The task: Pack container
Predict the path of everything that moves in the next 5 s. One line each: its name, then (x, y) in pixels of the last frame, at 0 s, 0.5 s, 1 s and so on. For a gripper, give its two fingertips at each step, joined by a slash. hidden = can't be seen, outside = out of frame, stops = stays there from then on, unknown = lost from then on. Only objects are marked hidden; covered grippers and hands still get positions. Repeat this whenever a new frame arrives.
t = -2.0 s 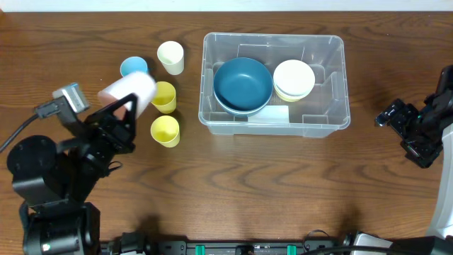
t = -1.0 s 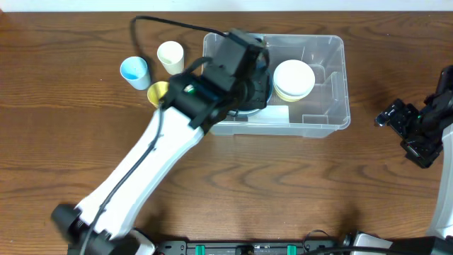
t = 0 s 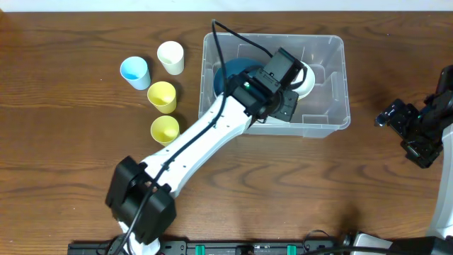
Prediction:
yellow cup: (166, 132) (166, 132) (166, 132) (166, 132) (166, 132) (166, 132) (166, 132) (166, 132) (165, 124) (164, 110) (211, 99)
robot's left gripper: (283, 103)/(283, 103) (280, 113)/(281, 113) (274, 110)/(287, 115) (250, 89)/(281, 98) (127, 103)/(163, 89) (133, 135)/(165, 121) (139, 145)/(168, 132) (146, 144)/(166, 134) (154, 145)/(155, 145) (148, 122)/(149, 122) (211, 88)/(211, 88)

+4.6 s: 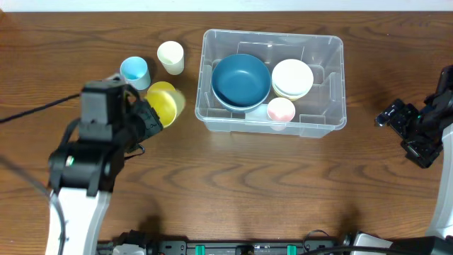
yellow cup: (163, 108) (223, 97) (282, 86) (279, 95) (284, 103) (282, 107) stops
robot's left gripper: (152, 112)/(153, 112) (232, 87)/(233, 87) (267, 87)/(268, 87) (263, 95)/(264, 95) (270, 101)/(271, 101) (262, 101)/(276, 103) (245, 82)/(279, 87) (145, 67)/(180, 55) (132, 90)/(163, 75) (128, 110)/(156, 94) (137, 118)/(164, 102)

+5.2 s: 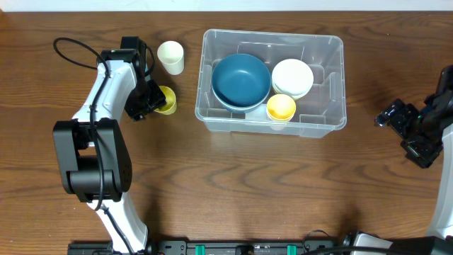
yellow cup: (163, 100) (163, 105) (153, 81) (217, 80) (271, 81) (276, 91) (277, 98) (279, 102) (282, 106) stops
robot's left gripper: (145, 117)/(158, 110) (152, 113)/(153, 112) (141, 89)/(142, 89) (198, 80)/(199, 80) (258, 80)/(258, 80) (261, 90)/(261, 90) (264, 98)/(265, 98) (263, 101)/(264, 101) (253, 99)/(276, 101) (167, 55)/(205, 44) (91, 70)/(121, 50)

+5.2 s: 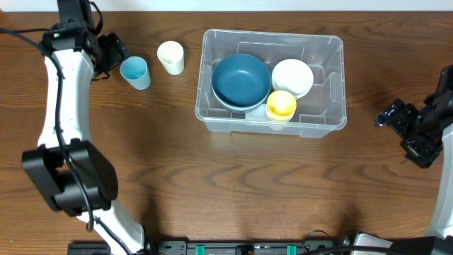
light blue cup: (136, 73) (136, 73) (136, 73) (136, 73) (137, 75) (132, 66) (134, 38) (169, 54) (205, 74) (242, 94) (241, 97)
robot's left gripper: (90, 75)/(119, 55) (99, 88)/(127, 70) (108, 90)/(134, 74) (114, 88)/(132, 77) (125, 87)/(132, 83) (124, 78)/(125, 78) (118, 37)/(119, 37) (216, 64)/(217, 64) (240, 91)/(241, 91) (233, 94)/(233, 94) (229, 98)/(230, 98)

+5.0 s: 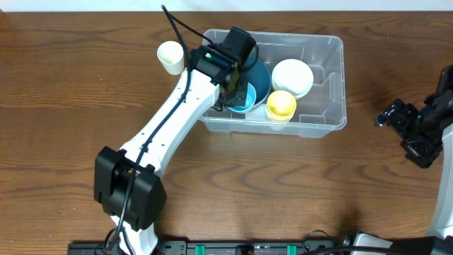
light blue cup: (241, 97) (237, 100) (237, 102) (233, 96) (234, 90) (261, 85) (281, 84) (271, 98) (246, 93) (228, 93) (222, 94)
robot's left gripper: (228, 98)/(228, 98) (223, 101)/(224, 101) (225, 104)/(225, 104) (219, 98)/(220, 98) (217, 92)/(218, 92) (229, 65)/(229, 65) (275, 78)/(276, 78) (256, 97)/(257, 97) (221, 89)/(222, 89) (212, 94)/(213, 94) (207, 95)/(208, 95)

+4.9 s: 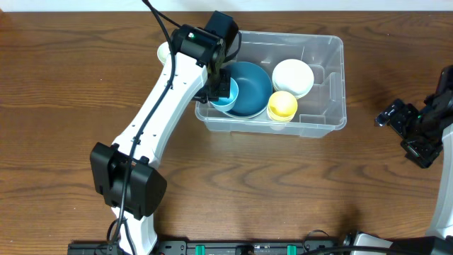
light blue cup: (224, 94) (215, 95) (216, 96) (218, 95) (221, 90) (226, 82) (230, 73) (235, 59) (256, 74) (274, 97) (277, 101)
robot's left gripper: (209, 96)/(209, 96) (201, 97)/(202, 97) (203, 101)/(203, 101) (205, 98)/(206, 98) (207, 94)/(208, 94) (214, 84)/(215, 84) (219, 77)/(220, 77) (221, 56)/(221, 56) (242, 69)/(243, 69) (269, 92)/(270, 92) (267, 94)/(268, 95)

